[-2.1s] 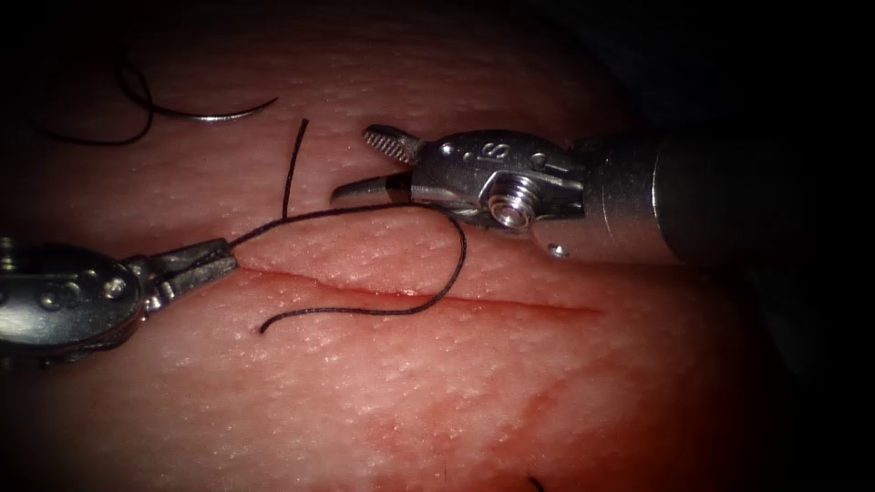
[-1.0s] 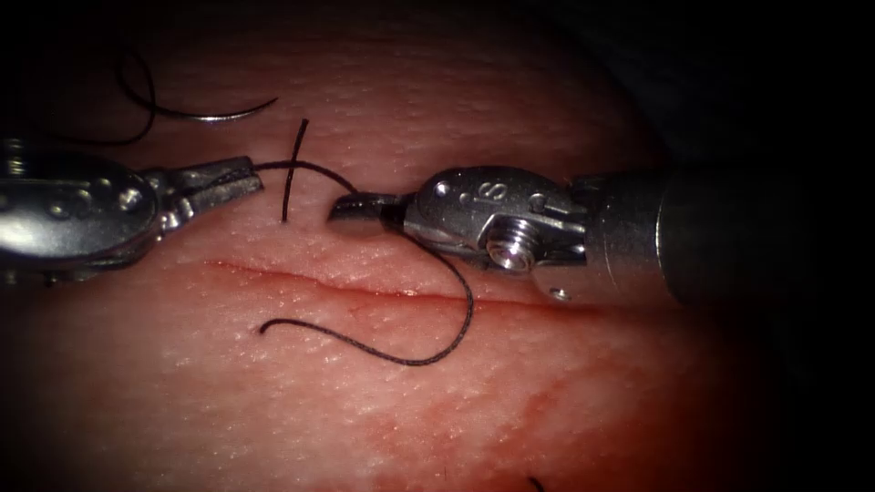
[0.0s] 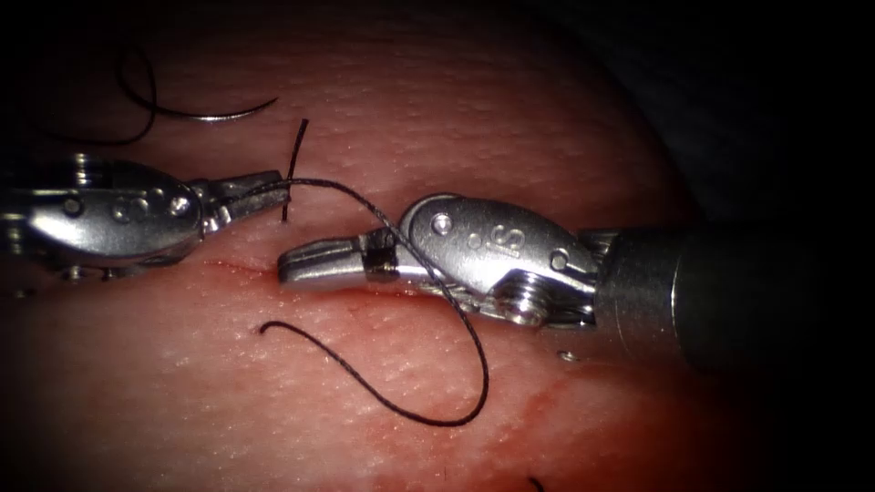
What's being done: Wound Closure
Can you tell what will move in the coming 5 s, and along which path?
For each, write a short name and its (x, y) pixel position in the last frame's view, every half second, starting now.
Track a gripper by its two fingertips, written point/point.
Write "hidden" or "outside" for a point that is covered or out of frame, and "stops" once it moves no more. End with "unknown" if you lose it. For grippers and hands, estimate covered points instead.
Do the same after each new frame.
black suture thread: (335, 186) (335, 185) (336, 212) (316, 227) (290, 238) (284, 227) (284, 210) (285, 199) (287, 212) (300, 227) (302, 226)
left gripper: (280, 175)/(288, 197) (304, 214)/(312, 236) (340, 253)/(348, 277) (316, 226)/(324, 252) (277, 182)/(284, 209) (264, 183)/(271, 209) (258, 195)/(264, 218) (251, 228)/(260, 250) (281, 262)/(287, 284) (298, 268)/(305, 290) (295, 253)/(302, 274)
right gripper: (282, 258)/(280, 275) (274, 183)/(272, 202) (283, 159)/(281, 177) (267, 198)/(264, 214) (244, 248)/(241, 264) (235, 243)/(233, 258) (230, 223)/(228, 240) (223, 188)/(222, 206) (224, 162)/(215, 207) (243, 162)/(220, 244) (277, 161)/(246, 228)

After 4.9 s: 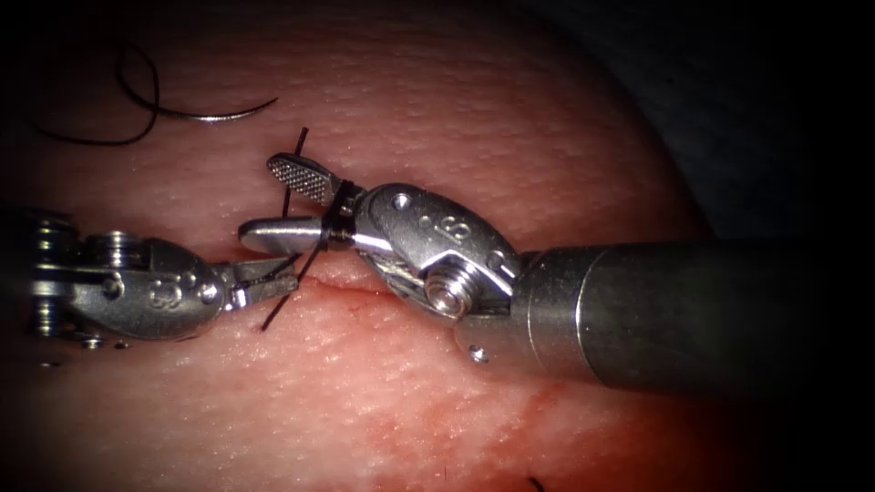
black suture thread: (304, 230) (298, 212) (295, 213) (295, 215) (295, 217) (293, 219) (289, 219) (271, 233) (260, 223) (261, 189) (266, 177)
left gripper: (291, 261)/(298, 283) (309, 219)/(316, 239) (293, 206)/(299, 227) (285, 212)/(292, 233) (277, 218)/(284, 238) (269, 215)/(275, 235) (261, 198)/(266, 219) (244, 163)/(249, 184) (242, 105)/(247, 126) (253, 40)/(258, 60) outside
right gripper: (269, 161)/(239, 234) (308, 159)/(271, 205) (310, 146)/(273, 182) (305, 154)/(279, 180) (300, 162)/(285, 178) (295, 171)/(286, 181) (290, 182)/(281, 193) (282, 214)/(272, 227) (274, 254)/(265, 268) (269, 291)/(261, 303) (262, 307)/(253, 320)

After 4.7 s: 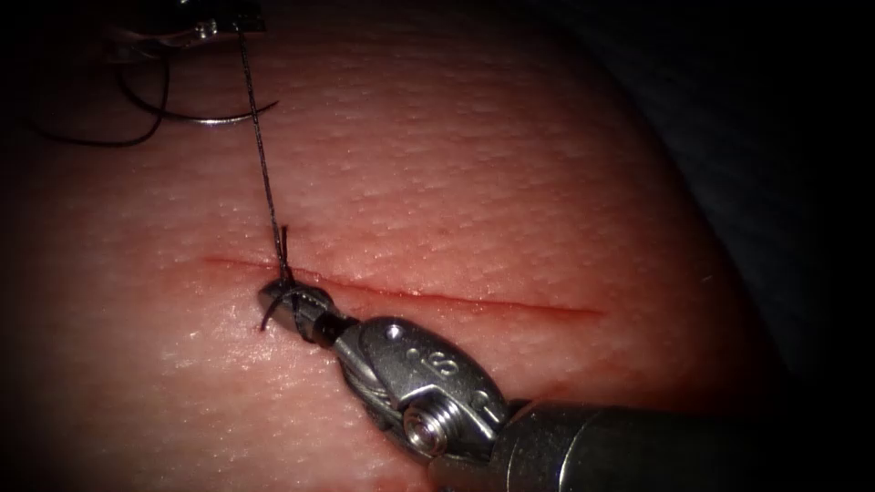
black suture thread: (264, 178) (267, 176) (270, 175) (277, 170) (275, 165) (267, 167) (262, 170) (262, 174) (249, 178) (244, 184) (247, 199)
left gripper: (260, 8)/(265, 27) outside outside outside outside outside outside outside outside (369, 34)/(374, 48) (347, 97)/(352, 119)
right gripper: (268, 286)/(260, 298) (257, 326)/(247, 340) (253, 349)/(242, 364) (255, 333)/(244, 347) (252, 318)/(241, 331) (246, 339)/(234, 352) (235, 374)/(221, 388) (209, 431)/(194, 446) (224, 424)/(210, 440) (238, 414)/(225, 430) (253, 396)/(241, 411)

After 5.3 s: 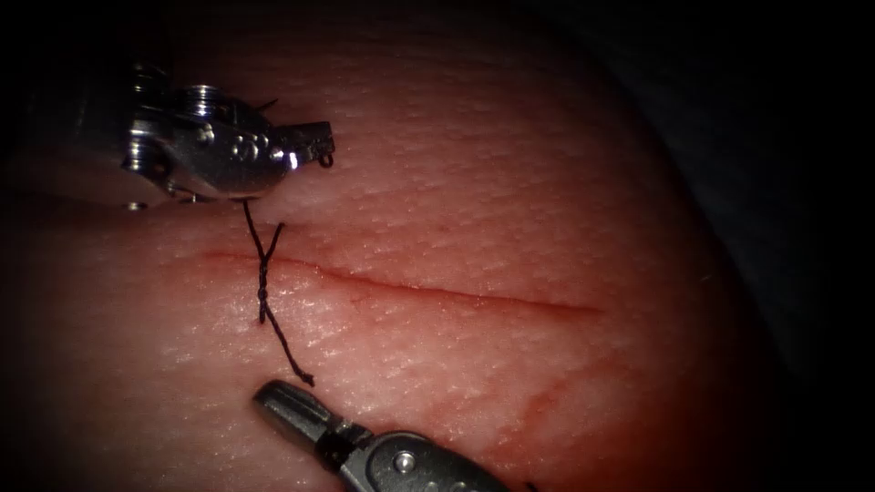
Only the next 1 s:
left gripper: (330, 126)/(334, 148) (267, 146)/(272, 171) (212, 202)/(220, 232)
right gripper: (267, 383)/(254, 399) (294, 369)/(283, 387) (302, 340)/(291, 359)

